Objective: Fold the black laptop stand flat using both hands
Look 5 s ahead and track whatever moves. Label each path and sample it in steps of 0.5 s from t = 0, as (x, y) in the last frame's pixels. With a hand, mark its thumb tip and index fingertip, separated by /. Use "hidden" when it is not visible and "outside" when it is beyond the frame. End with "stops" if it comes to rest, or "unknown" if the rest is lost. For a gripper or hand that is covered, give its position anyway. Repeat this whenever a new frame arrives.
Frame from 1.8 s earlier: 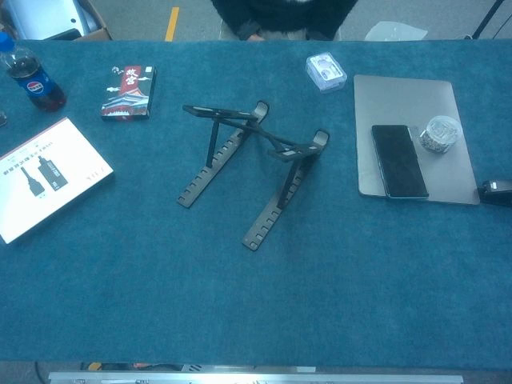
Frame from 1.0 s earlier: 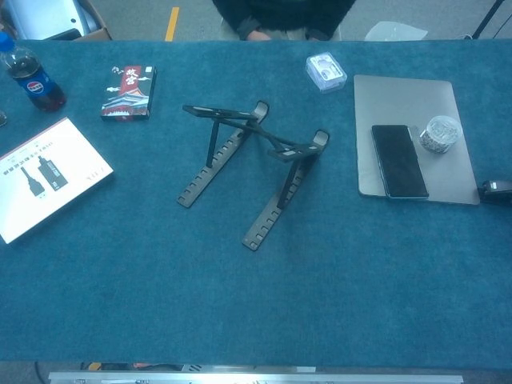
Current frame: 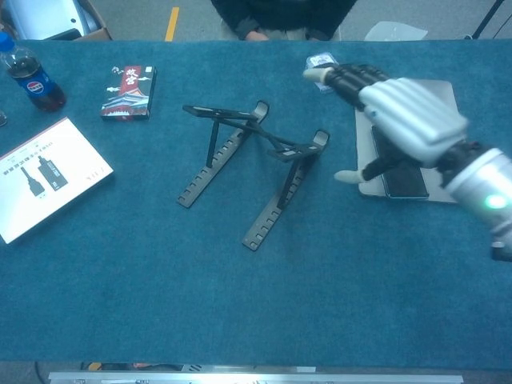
black folding laptop stand: (256, 162) (256, 157) (260, 148) (280, 128) (293, 114) (291, 112) (287, 115) stops
right robot hand: (336, 176)/(304, 74) (305, 148)/(276, 65) (288, 120)/(262, 51) (322, 93)/(306, 21) (345, 77)/(334, 8) (342, 74)/(332, 3) (329, 76)/(316, 5) (323, 60)/(319, 1) (322, 53)/(318, 0) (309, 64)/(290, 0) (264, 105)/(230, 27)

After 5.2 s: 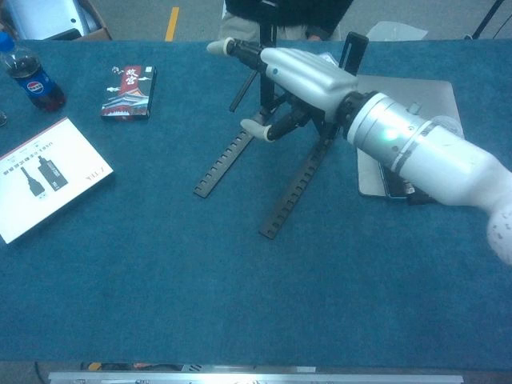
right robot hand: (242, 122)/(208, 48) (212, 126)/(185, 62) (221, 124)/(202, 68) (239, 123)/(223, 69) (236, 131)/(214, 74) (301, 153)/(274, 97) (327, 154)/(301, 100) (319, 158)/(290, 100) (334, 97)/(298, 6) (369, 91)/(345, 2) (360, 101)/(347, 5)

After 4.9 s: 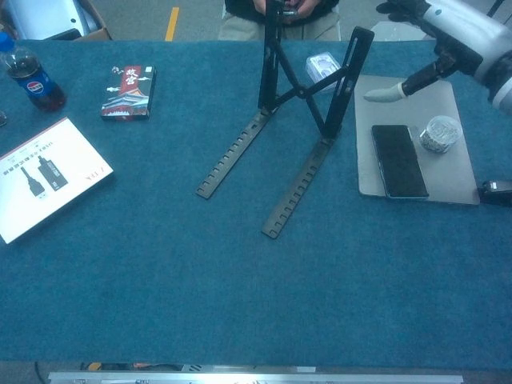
black folding laptop stand: (290, 114) (285, 118) (271, 154) (269, 162) (269, 162) (269, 162) (269, 162) (262, 158) (256, 156) stops
right robot hand: (365, 97)/(352, 0) (341, 120)/(325, 23) (333, 154)/(295, 49) (342, 169)/(295, 68) (348, 174)/(293, 94) (343, 174)/(289, 110) (328, 178)/(272, 124) (308, 176)/(254, 126) (299, 170)/(248, 118) (313, 165)/(263, 106) (328, 160)/(278, 98)
left robot hand: outside outside outside outside (29, 170)/(52, 129) (13, 170)/(35, 128) outside (0, 160)/(26, 138) (43, 153)/(64, 148) (101, 139)/(114, 155) (142, 137)/(140, 160)

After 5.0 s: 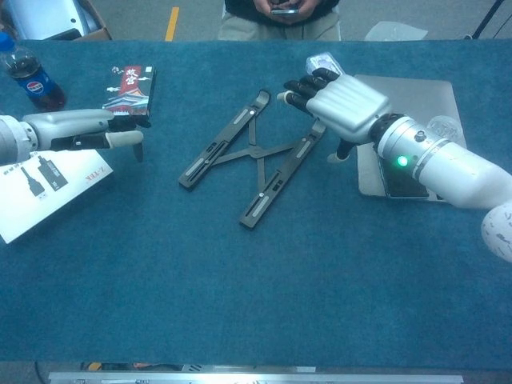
black folding laptop stand: (254, 156) (254, 156) (254, 156) (254, 156) (254, 156) (251, 155) (241, 158) (233, 161) (229, 162) stops
right robot hand: (328, 160)/(278, 98) (316, 167)/(262, 109) (306, 178)/(247, 125) (297, 178)/(239, 127) (293, 178)/(235, 129) (291, 175)/(231, 126) (282, 173)/(221, 126) (274, 172)/(214, 124) (269, 173)/(210, 124) (269, 173)/(210, 122) (270, 166)/(212, 111)
left robot hand: (142, 137)/(140, 160) (155, 128)/(146, 155) (172, 133)/(162, 159) (183, 141)/(172, 169) (189, 146)/(178, 174) (190, 150)/(178, 178) (192, 155)/(177, 184) (192, 158)/(177, 189) (190, 159)/(176, 190) (176, 137)/(170, 162) (179, 167)/(174, 146)

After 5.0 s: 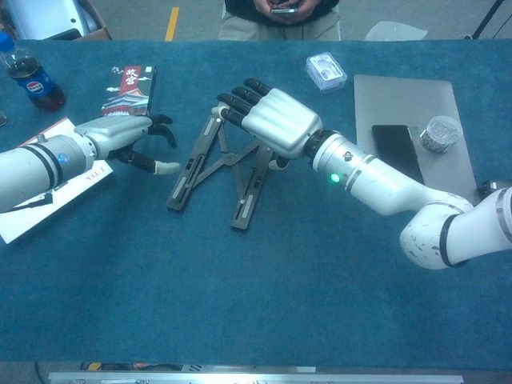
black folding laptop stand: (229, 162) (229, 162) (229, 162) (229, 162) (227, 161) (223, 162) (220, 165) stops
right robot hand: (270, 166)/(212, 111) (280, 168)/(219, 111) (277, 178)/(214, 130) (265, 180)/(201, 135) (263, 177)/(199, 131) (260, 175)/(196, 128) (256, 175)/(193, 127) (252, 174)/(190, 124) (258, 171)/(193, 115) (272, 175)/(201, 123) (276, 185)/(201, 148)
left robot hand: (179, 167)/(174, 146) (153, 177)/(192, 132) (167, 186)/(207, 139) (172, 186)/(210, 139) (174, 190)/(212, 141) (173, 195)/(213, 146) (174, 201)/(216, 151) (171, 198)/(209, 146) (151, 168)/(183, 107) (96, 131)/(116, 54) (50, 122)/(51, 35)

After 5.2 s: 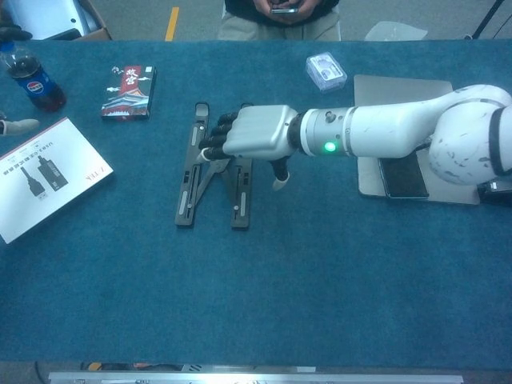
black folding laptop stand: (218, 166) (218, 166) (209, 163) (202, 162) (201, 162) (202, 162) (206, 165) (211, 169) stops
right robot hand: (274, 188)/(198, 159) (254, 190)/(178, 171) (240, 191)/(165, 175) (228, 193)/(155, 171) (224, 192)/(151, 166) (223, 192)/(149, 165) (220, 193)/(147, 165) (223, 187)/(150, 154) (230, 169)/(160, 125) (328, 109)/(291, 41) (456, 102)/(444, 25)
left robot hand: (38, 124)/(31, 36) (23, 121)/(14, 35) (16, 111)/(0, 28) (9, 102)/(0, 22) (10, 100)/(0, 22) (14, 102)/(0, 23) (16, 104)/(0, 25) (18, 106)/(0, 26) outside outside outside

